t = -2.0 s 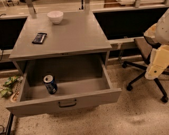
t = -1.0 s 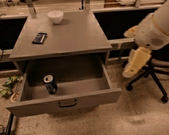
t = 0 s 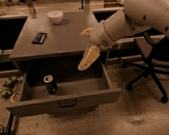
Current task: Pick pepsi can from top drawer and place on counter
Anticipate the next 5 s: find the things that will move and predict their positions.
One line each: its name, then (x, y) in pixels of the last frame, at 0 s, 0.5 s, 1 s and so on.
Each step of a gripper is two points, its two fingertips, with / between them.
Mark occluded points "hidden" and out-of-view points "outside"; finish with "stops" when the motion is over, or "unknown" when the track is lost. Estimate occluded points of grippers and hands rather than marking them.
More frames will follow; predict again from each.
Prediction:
blue pepsi can: (50, 84) (50, 84) (50, 84) (50, 84) (50, 84) (50, 84) (50, 84) (50, 84) (50, 85) (50, 82) (50, 80)
robot gripper with yellow fingers: (79, 69)/(81, 34) (73, 77)/(75, 44) (67, 82)/(69, 52) (60, 86)/(63, 58) (53, 90)/(57, 64) (48, 91)/(53, 65) (43, 92)/(49, 66) (44, 93)/(49, 70) (43, 90)/(47, 76) (43, 87)/(47, 74) (44, 83)/(46, 71)

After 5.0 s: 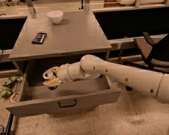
blue pepsi can: (50, 80) (50, 74) (56, 65) (64, 53) (69, 46) (71, 41) (72, 35) (73, 22) (73, 22) (71, 24) (68, 27)
robot gripper with yellow fingers: (44, 83)/(46, 71) (42, 77)/(45, 64) (49, 67)/(52, 55) (57, 55)/(61, 43) (62, 47)/(67, 35) (65, 41)/(69, 30) (66, 34)/(70, 25) (67, 21)/(72, 12) (67, 20)/(71, 12) (65, 22)/(70, 15) (62, 25)/(66, 18)

